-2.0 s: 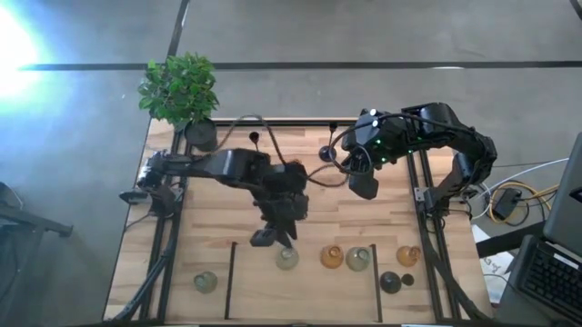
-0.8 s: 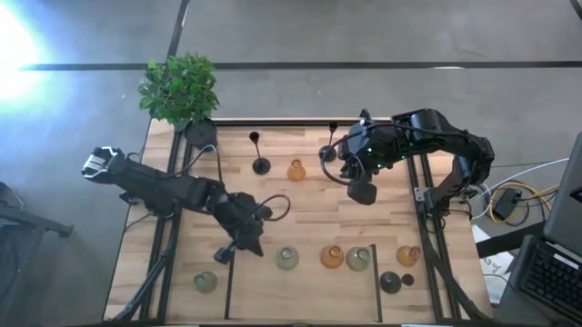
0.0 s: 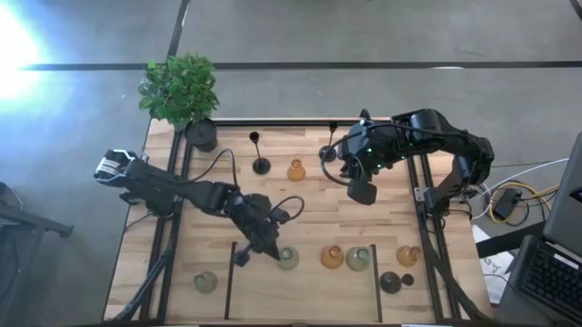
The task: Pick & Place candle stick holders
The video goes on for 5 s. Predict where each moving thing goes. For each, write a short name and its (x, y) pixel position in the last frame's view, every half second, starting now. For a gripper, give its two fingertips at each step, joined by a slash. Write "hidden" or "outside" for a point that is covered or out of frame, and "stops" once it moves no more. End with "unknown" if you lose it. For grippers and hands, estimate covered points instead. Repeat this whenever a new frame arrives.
green glass candle holder: (287, 258) (291, 256) (293, 254) (294, 253) (295, 253) (299, 257) (303, 259) stops
robot's left gripper: (284, 262)/(284, 262) (290, 258)/(290, 258) (291, 254)/(291, 254) (291, 248)/(291, 248) (295, 248)/(295, 248) (300, 252)/(300, 252) (303, 252)/(303, 252) (293, 260)/(293, 260) (295, 262)/(295, 262) (302, 265)/(301, 265) (305, 262)/(305, 262)

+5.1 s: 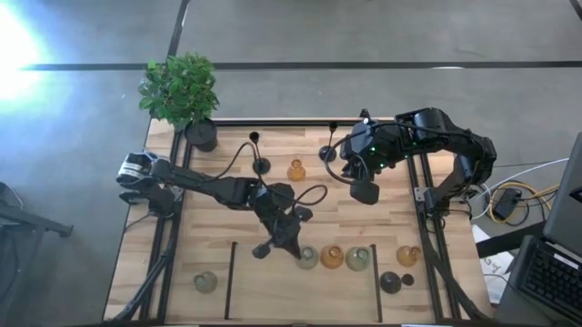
robot's left gripper: (306, 261)/(306, 261) (286, 245)/(286, 245) (294, 179)/(294, 179) (308, 167)/(309, 174) (305, 159)/(308, 173) (302, 158)/(305, 173) (302, 161)/(305, 175) (300, 162)/(302, 176) (301, 164)/(303, 176) (300, 168)/(301, 170) (295, 170)/(295, 172)
robot's right gripper: (343, 176)/(343, 172) (344, 175)/(344, 172) (344, 173)/(345, 169) (344, 169)/(344, 165) (344, 167)/(344, 163) stops

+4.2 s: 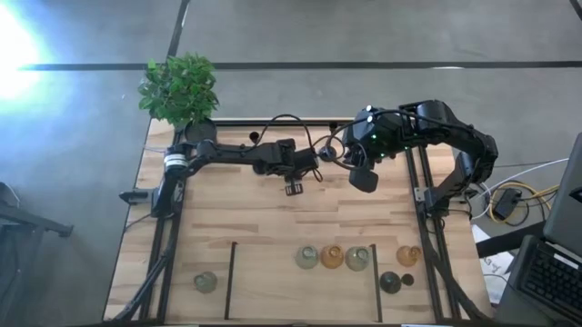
amber glass candle holder: hidden hidden hidden (263, 217) (268, 230) (273, 244) (278, 254) (279, 253) (281, 253) stops
robot's left gripper: (300, 166)/(302, 172) (299, 170)/(299, 172) (287, 176)/(287, 178) (258, 207)/(256, 210) (260, 233)/(258, 235) (271, 244)/(269, 245) (276, 253)/(273, 253) (277, 253)/(275, 254) (281, 251)/(276, 253) stops

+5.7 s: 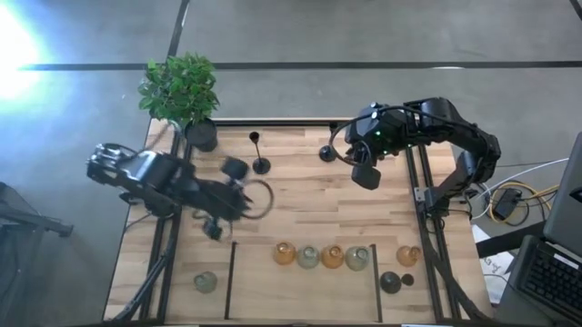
green glass candle holder: (206, 282) (206, 282) (206, 282) (206, 282) (206, 282) (206, 282) (206, 282) (206, 282) (205, 278) (189, 276) (216, 250)
robot's left gripper: (248, 195)/(246, 201) (206, 189)/(208, 194) (192, 211)/(194, 215) (199, 234)/(201, 238) (187, 250)/(188, 257) (194, 258)/(193, 272) (200, 270)/(198, 283) (201, 272)/(200, 284) (202, 275)/(202, 281) (185, 270)/(185, 271) (199, 227)/(199, 229)
robot's right gripper: (346, 159)/(346, 156) (349, 158)/(350, 155) (362, 168)/(363, 164) (367, 160)/(368, 157) (365, 162)/(366, 159) (364, 165)/(365, 162) (364, 165)/(365, 162) (364, 163)/(365, 160) stops

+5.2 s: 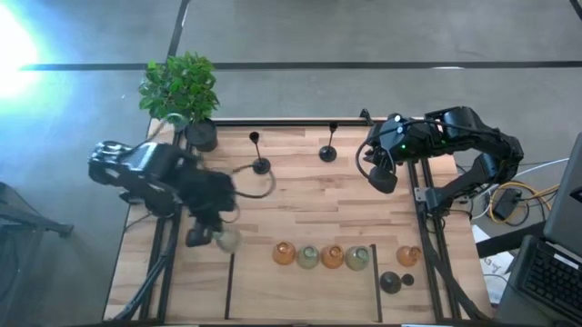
green glass candle holder: (227, 240) (245, 241) (256, 249) (257, 251) (259, 253) stops
robot's left gripper: (219, 226)/(219, 229) (241, 229)/(240, 232) (254, 239)/(253, 241) (259, 243)/(258, 245) (259, 244)/(256, 250) (259, 245)/(256, 253) (260, 248)/(256, 255) (260, 247)/(257, 254) (258, 238)/(254, 246) (234, 220)/(231, 228) (203, 177)/(206, 184)
robot's right gripper: (364, 159)/(365, 156) (364, 159)/(365, 156) (364, 159)/(365, 156) (364, 159)/(365, 156) (364, 159)/(365, 156) (364, 159)/(365, 156) (364, 160)/(365, 156) (366, 159)/(367, 155) (367, 158)/(368, 155) (367, 158)/(368, 155) (377, 176)/(378, 173)

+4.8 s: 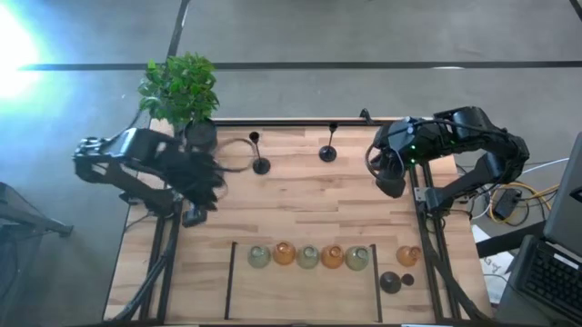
amber glass candle holder: (408, 255) (408, 255) (408, 255) (408, 255) (408, 255) (408, 255) (408, 255) (408, 255) (408, 250) (408, 244) (407, 238)
robot's left gripper: (214, 197)/(214, 205) (198, 153)/(203, 158) (212, 149)/(218, 153) (216, 156)/(222, 160) (213, 152)/(219, 155) stops
robot's right gripper: (369, 168)/(370, 165) (387, 178)/(389, 175) (381, 175)/(383, 172) (413, 228)/(415, 225) (421, 241)/(423, 239) (417, 249)/(419, 248) (416, 248)/(424, 243) (419, 252)/(426, 248) (416, 257)/(421, 254) (416, 258)/(416, 258) (416, 237)/(417, 237)

